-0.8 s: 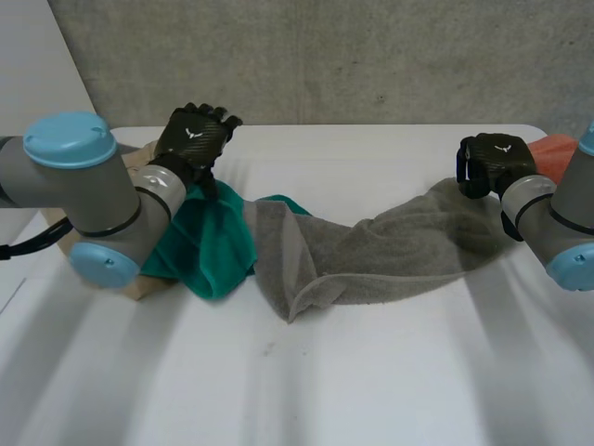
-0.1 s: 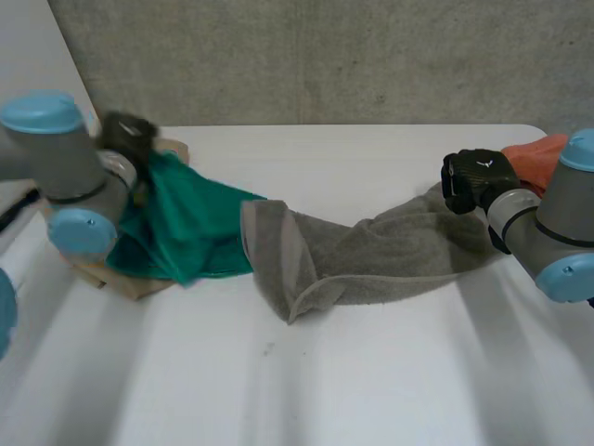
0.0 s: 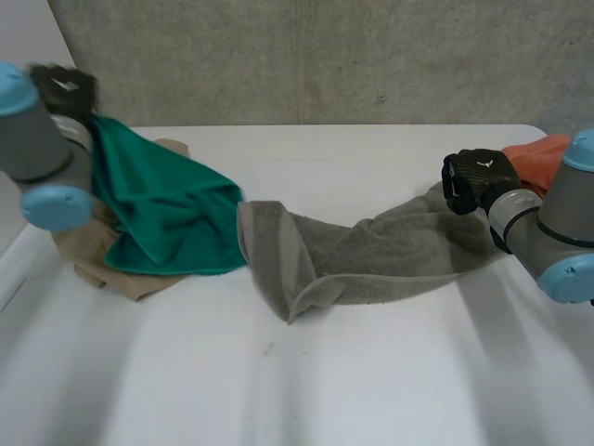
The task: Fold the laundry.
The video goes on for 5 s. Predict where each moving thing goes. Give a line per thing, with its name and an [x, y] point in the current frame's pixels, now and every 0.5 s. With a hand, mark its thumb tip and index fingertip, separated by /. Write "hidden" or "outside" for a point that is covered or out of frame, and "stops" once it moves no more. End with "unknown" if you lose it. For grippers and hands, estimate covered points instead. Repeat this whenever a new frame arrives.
green towel: [162, 204] [97, 203] [100, 216] [74, 204] [74, 204] [70, 202] stops
grey towel: [369, 251] [366, 254] [366, 254] [366, 254] [366, 254] [367, 253] [366, 247] [362, 226] [359, 229] [355, 196] [341, 76]
left robot hand: [90, 124]/[97, 111] [24, 123]/[26, 84] [133, 202]/[171, 152] [78, 187]/[85, 171] [84, 158]/[94, 85] [209, 240]/[220, 187] [305, 282]/[316, 250] [279, 197]/[293, 174] [240, 218]/[254, 194] [209, 234]/[224, 210] outside
right robot hand: [459, 209]/[449, 198] [450, 212]/[442, 201] [451, 213]/[442, 202] [445, 219]/[436, 208] [443, 216]/[432, 203] [476, 244]/[457, 215] [493, 273]/[470, 224] [465, 279]/[450, 213] [505, 208]/[493, 169] [537, 151]/[527, 133] outside

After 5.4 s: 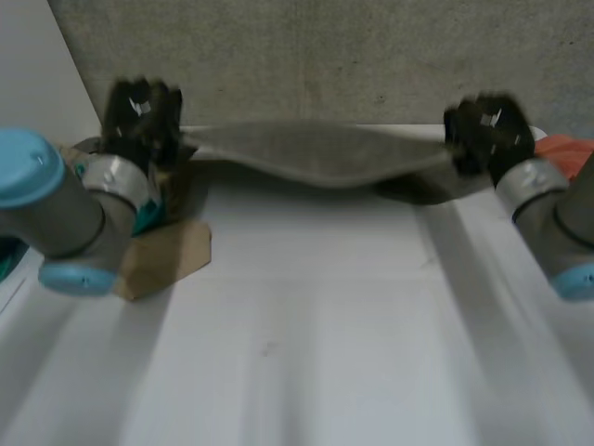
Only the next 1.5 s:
grey towel: [329, 158] [316, 200] [317, 197] [314, 210]
left robot hand: [171, 158]/[179, 138] [160, 228]/[170, 207] [127, 188]/[141, 166] [105, 100]/[119, 70]
right robot hand: [463, 167]/[451, 147] [472, 232]/[460, 214] [514, 188]/[503, 170] [561, 102]/[548, 80]

